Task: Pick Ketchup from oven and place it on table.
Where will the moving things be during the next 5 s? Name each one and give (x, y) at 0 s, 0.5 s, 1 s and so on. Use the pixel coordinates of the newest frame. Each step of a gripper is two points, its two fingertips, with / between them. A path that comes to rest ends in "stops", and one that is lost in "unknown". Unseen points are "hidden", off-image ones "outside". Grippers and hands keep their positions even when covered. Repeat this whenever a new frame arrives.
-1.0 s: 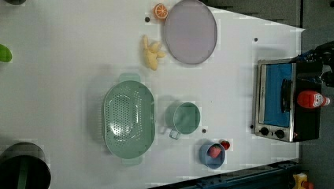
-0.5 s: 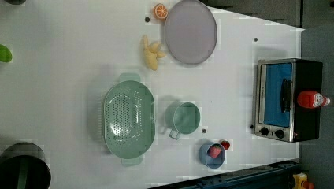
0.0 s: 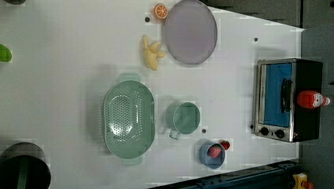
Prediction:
red ketchup bottle: (312, 99) (312, 99) (312, 99) (311, 99) (315, 97) (331, 89) (315, 71) (250, 94) (228, 101) (219, 102) (219, 102)
black robot gripper: outside outside (325, 96)/(324, 117) (316, 88)/(316, 112) (318, 89)/(317, 108) outside (307, 55)/(320, 78) (241, 83)/(257, 99) (222, 92)/(233, 105) (216, 87)/(229, 103) (244, 63)/(254, 83)

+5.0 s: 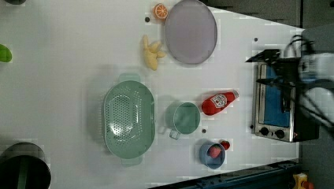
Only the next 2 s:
black robot gripper: (246, 62)/(256, 81) (317, 42)/(324, 70) (303, 61)/(313, 88) (306, 61)/(318, 87) (308, 62)/(320, 87)

